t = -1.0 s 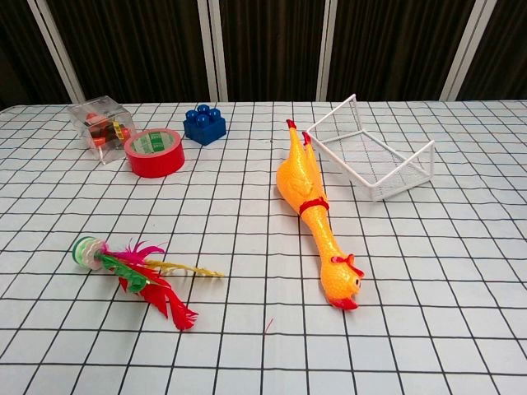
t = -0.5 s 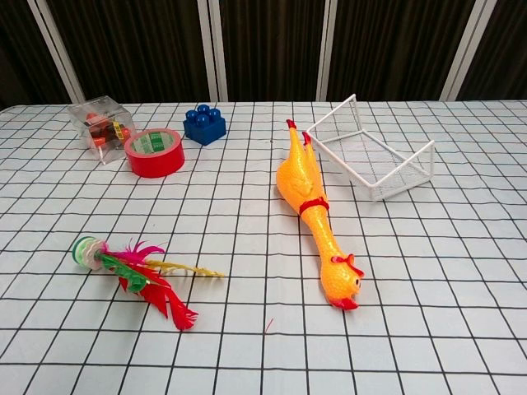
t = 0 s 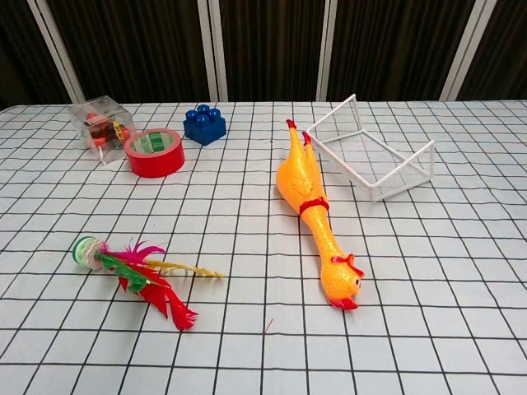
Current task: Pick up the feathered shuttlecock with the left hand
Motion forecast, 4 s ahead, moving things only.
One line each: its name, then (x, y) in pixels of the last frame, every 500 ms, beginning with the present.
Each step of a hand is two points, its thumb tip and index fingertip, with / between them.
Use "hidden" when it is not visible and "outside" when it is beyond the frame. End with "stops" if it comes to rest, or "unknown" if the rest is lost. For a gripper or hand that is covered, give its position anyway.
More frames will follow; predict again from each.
colorful feathered shuttlecock: (138, 276) (138, 276) (138, 276) (138, 276) (137, 272) (132, 247) (100, 205) (99, 193) (103, 202)
five-fingered robot hand: outside (64, 281)/(88, 249) (127, 292)/(140, 272) (134, 288)/(141, 277) (128, 274)/(131, 268) (124, 227)/(123, 218) (102, 187)/(100, 179) (93, 188)/(92, 181) (88, 216)/(123, 130)

